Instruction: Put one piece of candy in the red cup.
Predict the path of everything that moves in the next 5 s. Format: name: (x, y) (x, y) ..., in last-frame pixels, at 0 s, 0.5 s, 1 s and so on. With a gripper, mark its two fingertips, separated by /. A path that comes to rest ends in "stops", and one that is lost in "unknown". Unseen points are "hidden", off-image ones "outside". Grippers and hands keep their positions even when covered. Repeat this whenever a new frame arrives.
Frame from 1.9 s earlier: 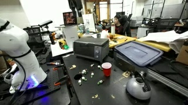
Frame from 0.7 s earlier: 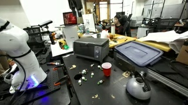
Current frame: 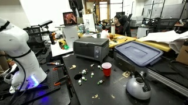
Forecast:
gripper: (82, 17)/(76, 16) (86, 23)/(81, 21) (88, 32)/(84, 29) (90, 42)/(87, 38) (90, 49)/(88, 44) (90, 55)/(90, 50) (91, 60)/(93, 55) (93, 63)/(97, 58) (95, 66)/(99, 61) (96, 67)/(101, 62) (97, 68)/(103, 63)

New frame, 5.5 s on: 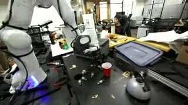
gripper: (97, 68)/(104, 63) (98, 68)/(105, 64) (98, 68)/(105, 64) (98, 69)/(105, 65) (98, 69)/(105, 65) (98, 69)/(105, 66) (98, 70)/(105, 66) (99, 72)/(106, 68) (99, 72)/(106, 69) (102, 72)/(106, 70) (104, 71)/(105, 70)

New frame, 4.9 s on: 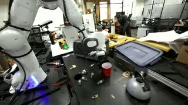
small brown wrapped candy: (102, 69) (103, 68) (103, 64) (103, 60) (104, 57) (106, 56) (107, 56) (107, 58) (107, 64) hidden hidden
gripper: (104, 71)/(105, 70) (103, 70)/(105, 69) (103, 64)/(104, 63) (102, 61)/(103, 60) (103, 58)/(104, 57) (105, 57)/(106, 56) (106, 57)/(107, 56) (106, 58)/(106, 57) (104, 59)/(105, 56) (102, 58)/(105, 54) (102, 56)/(103, 51)

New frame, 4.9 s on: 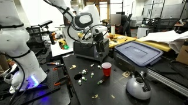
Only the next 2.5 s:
gripper: (102, 56)/(104, 52) (100, 52)/(100, 48) (96, 49)/(96, 45) (92, 45)/(91, 42) (88, 42)/(87, 39) (86, 37)/(84, 35)

